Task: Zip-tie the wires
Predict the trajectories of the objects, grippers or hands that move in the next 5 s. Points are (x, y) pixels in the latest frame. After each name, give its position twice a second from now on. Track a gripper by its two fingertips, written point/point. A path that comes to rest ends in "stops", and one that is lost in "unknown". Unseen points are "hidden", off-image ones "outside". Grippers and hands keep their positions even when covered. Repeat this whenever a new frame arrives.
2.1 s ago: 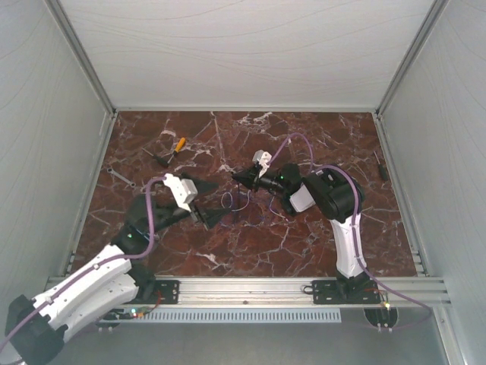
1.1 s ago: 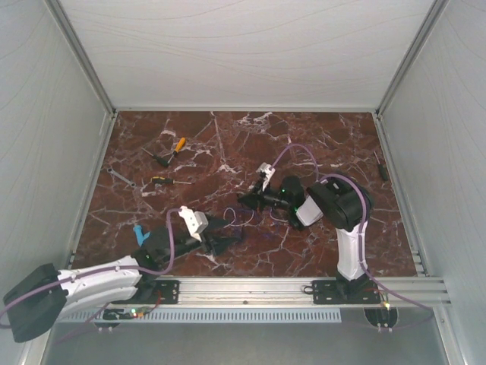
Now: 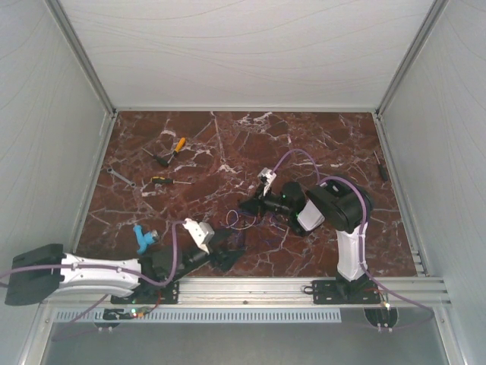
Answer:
black zip tie: (243, 226) (246, 224) (249, 223) (249, 225) (248, 227) (247, 226) (247, 225) (247, 224) (247, 221) (245, 212) (244, 208)
robot's left gripper: (233, 233)/(245, 249) (235, 245)/(247, 259) (241, 246)/(251, 262) (243, 239)/(251, 253) (241, 236)/(249, 251) (241, 234)/(248, 249) (243, 237)/(250, 253) (246, 244)/(246, 245) (245, 236)/(246, 237) (245, 213)/(245, 214) (241, 209)/(241, 210)

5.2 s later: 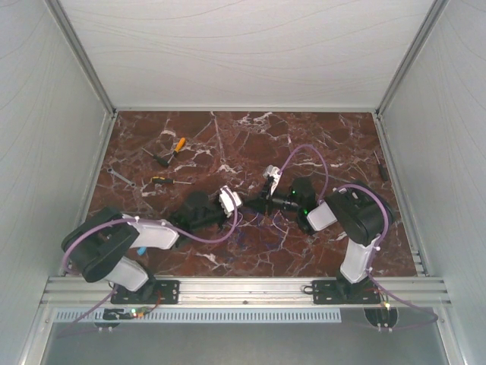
black zip tie: (244, 207) (245, 209) (248, 214) (250, 219) stops
robot's left gripper: (240, 208)/(241, 209) (242, 213)/(243, 214) (263, 217)/(264, 222) (247, 209)/(258, 237) (229, 230)/(238, 251) (239, 237)/(243, 249) (247, 238)/(249, 246) (249, 242)/(250, 248) (252, 238)/(254, 249) (256, 238)/(258, 247) (259, 237)/(261, 244)

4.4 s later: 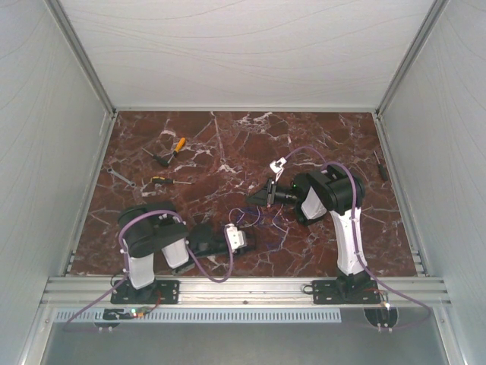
robot's left gripper: (255, 238)/(257, 247) (258, 237)/(260, 245) (260, 239)/(261, 242) (260, 238)/(260, 239) (254, 232)/(254, 232) (259, 224)/(259, 224) (248, 229)/(248, 230) (245, 228)/(245, 228) (243, 225)/(243, 225) (243, 226)/(244, 226) (243, 229)/(243, 230)

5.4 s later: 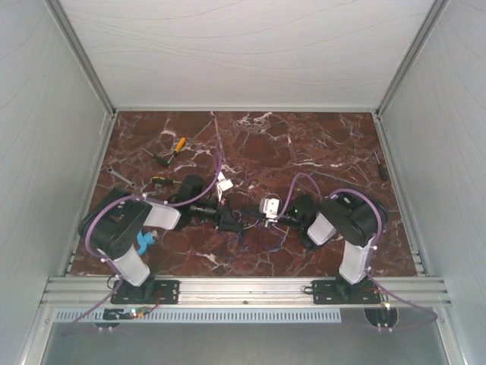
robot's right gripper: (243, 210)/(243, 208) (242, 211)/(243, 210) (242, 213)/(243, 211) (243, 215)/(243, 214) (243, 214)/(243, 212) (242, 216)/(242, 214) (243, 217)/(243, 215) stops

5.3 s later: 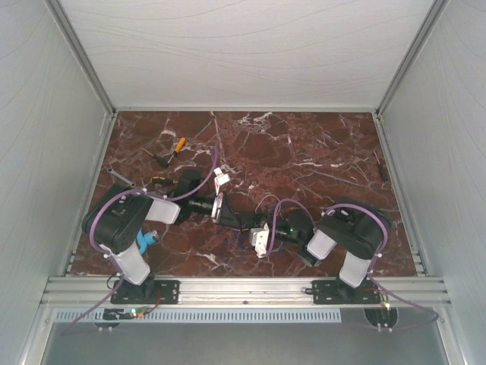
robot's left gripper: (242, 225)/(242, 225) (240, 221)/(240, 221) (241, 219)/(241, 219) (239, 214)/(240, 214) (240, 212)/(241, 212) (236, 204)/(239, 206) (239, 209)/(240, 211) (241, 212)/(242, 213) (243, 212)/(243, 212) stops
robot's right gripper: (239, 218)/(240, 216) (240, 217)/(240, 215) (240, 217)/(240, 215) (240, 216)/(240, 214) (241, 214)/(242, 212) (241, 216)/(241, 214) (242, 217)/(242, 215) (242, 217)/(242, 215) (242, 217)/(242, 215) (243, 216)/(244, 212) (252, 202)/(256, 194)

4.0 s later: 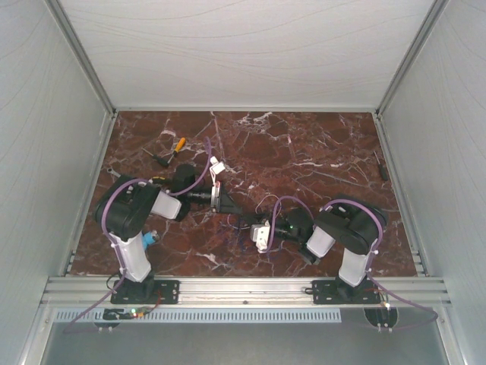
robot's right gripper: (242, 217)/(242, 215) (243, 216)/(244, 212) (252, 201)/(256, 194) (260, 203)/(273, 195) (251, 217)/(262, 214) (247, 215)/(254, 213) (245, 215)/(250, 213) stops

